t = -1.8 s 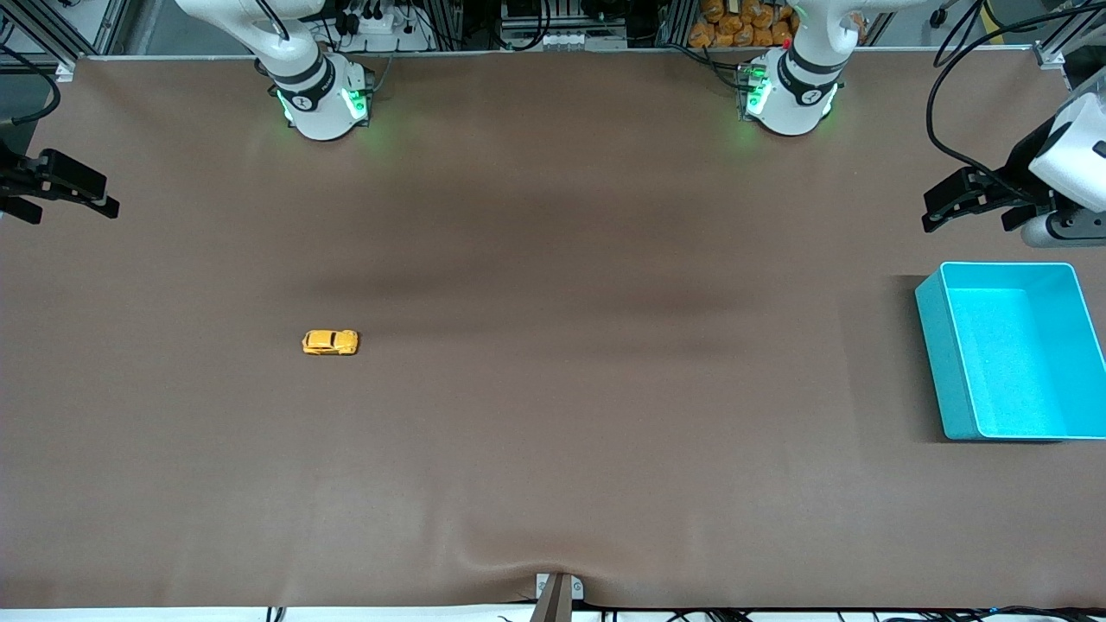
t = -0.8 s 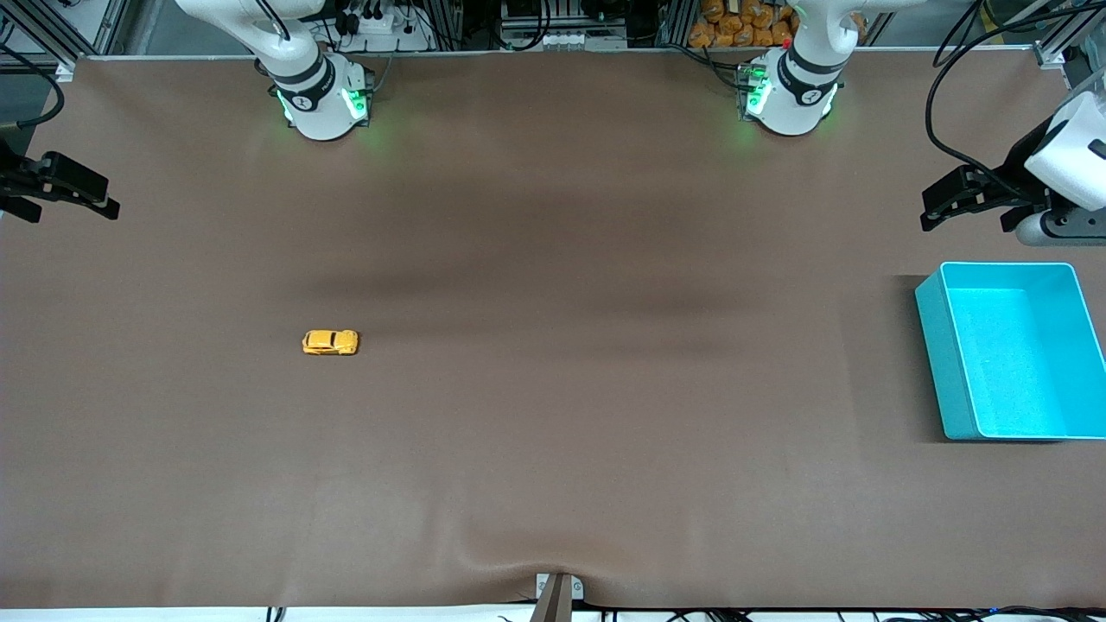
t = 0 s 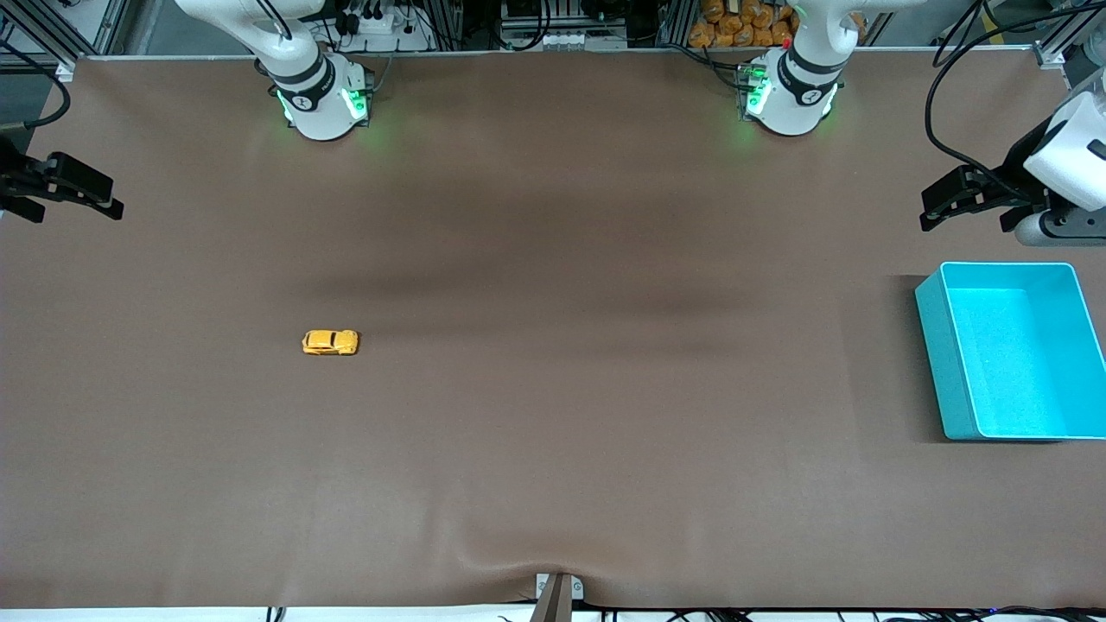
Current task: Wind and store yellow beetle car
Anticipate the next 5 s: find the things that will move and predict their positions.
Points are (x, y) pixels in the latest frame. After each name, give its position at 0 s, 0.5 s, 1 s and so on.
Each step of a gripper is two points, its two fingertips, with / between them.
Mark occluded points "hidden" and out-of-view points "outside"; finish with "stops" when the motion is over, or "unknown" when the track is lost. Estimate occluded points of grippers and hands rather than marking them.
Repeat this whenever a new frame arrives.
robot's right gripper: (45, 215)/(118, 212) (48, 216)/(121, 212) (49, 216)/(122, 212) (52, 216)/(125, 212) (58, 219)/(131, 211) (60, 219)/(133, 211) (62, 219)/(135, 212) (65, 220)/(137, 212) (103, 242)/(170, 214) (180, 298)/(223, 252) (265, 306)/(284, 256)

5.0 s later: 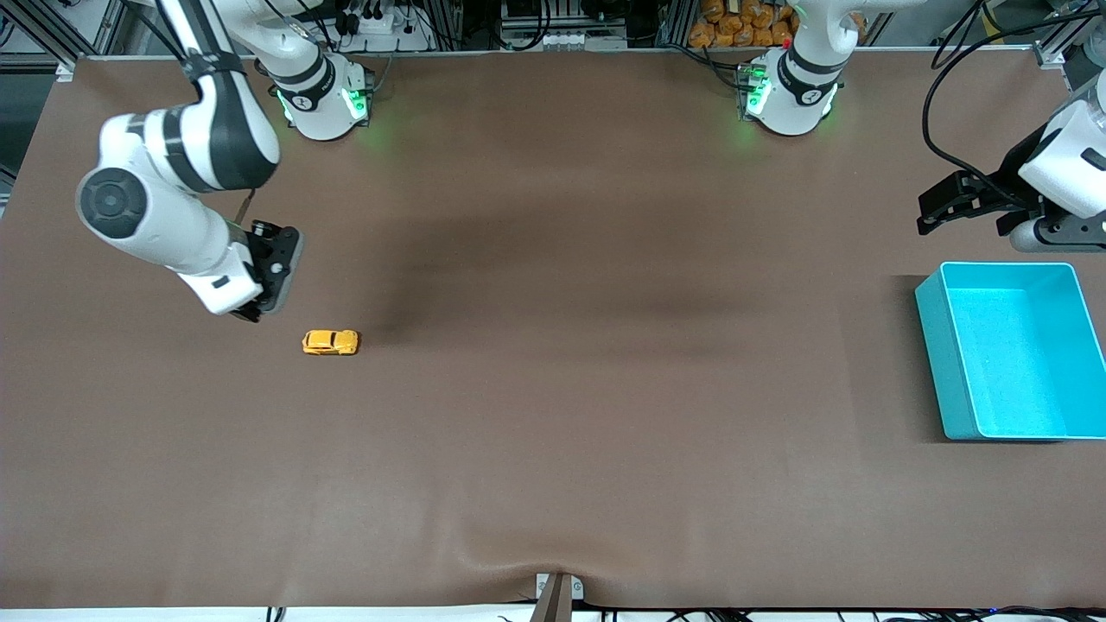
yellow beetle toy car: (330, 342) (330, 342) (330, 342) (330, 342) (330, 342) (330, 342) (329, 343) (319, 345) (289, 346) (261, 344) (242, 344)
robot's right gripper: (269, 306)/(287, 257) (295, 335)/(299, 287) (309, 344)/(311, 300) (313, 348)/(316, 312) (318, 353)/(320, 322) (321, 354)/(323, 328) (322, 352)/(324, 333) (313, 352)/(315, 334) (282, 353)/(284, 334) (248, 353)/(251, 334) (230, 352)/(233, 333)

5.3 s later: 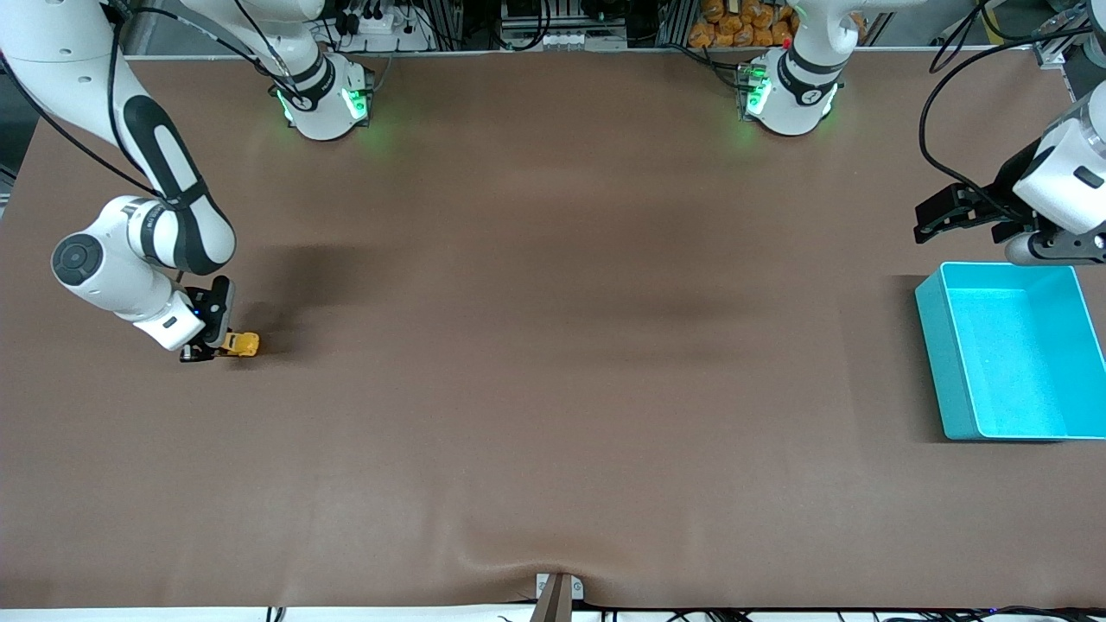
yellow beetle toy car: (232, 344) (230, 344) (293, 347) (530, 353) (798, 350) (889, 342) stops
robot's left gripper: (921, 236)/(991, 236) (921, 240)/(991, 236) (922, 242)/(990, 234) (920, 245)/(985, 232) (920, 260)/(967, 222) (934, 289)/(951, 235) (925, 317)/(925, 264) (932, 331)/(919, 285) (905, 348)/(894, 305) (895, 357)/(886, 314) (889, 354)/(884, 329)
robot's right gripper: (220, 351)/(224, 333) (208, 351)/(213, 332) (190, 365)/(197, 321) (177, 370)/(184, 324) (157, 366)/(169, 317) (83, 347)/(117, 295) (96, 280)/(151, 239) (96, 220)/(165, 201) (51, 204)/(126, 198) (64, 215)/(135, 212) (55, 213)/(126, 211)

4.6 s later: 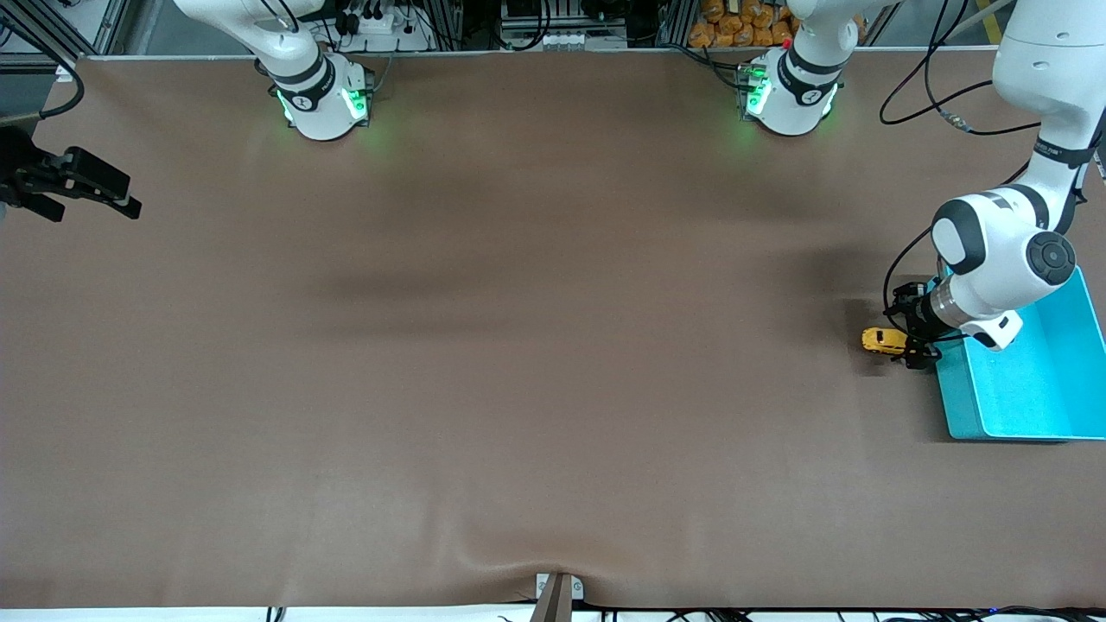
yellow beetle toy car: (890, 342) (890, 344) (894, 343) (923, 331) (989, 327) (1041, 332) (1059, 338) (1029, 346) (1015, 353) stops
robot's left gripper: (895, 358)/(887, 316) (889, 353)/(885, 331) (885, 355)/(885, 334) (914, 336)/(922, 315) (975, 327)/(996, 314) (1053, 323)/(1081, 319) (1039, 337)/(1065, 335) (1016, 341)/(1039, 339) (999, 351)/(1021, 349) (996, 352)/(1038, 350) (1007, 352)/(1066, 357)

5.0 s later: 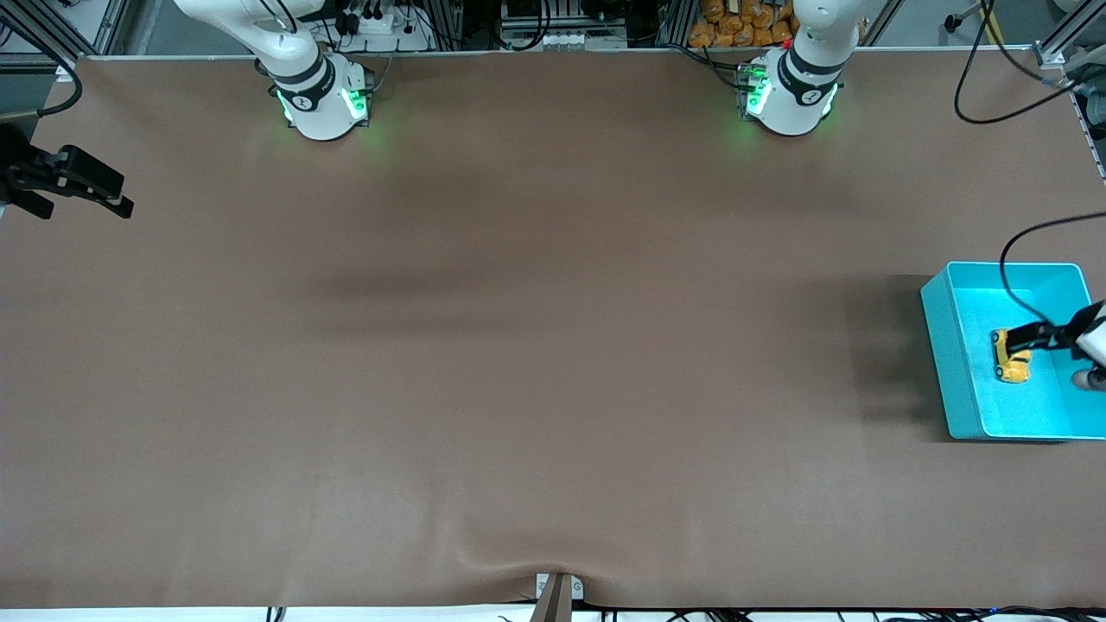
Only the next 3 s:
robot's left gripper: (1009, 349)/(1069, 354) (985, 307)/(1052, 307) (935, 243)/(1008, 241) (936, 179)/(1013, 180) stops

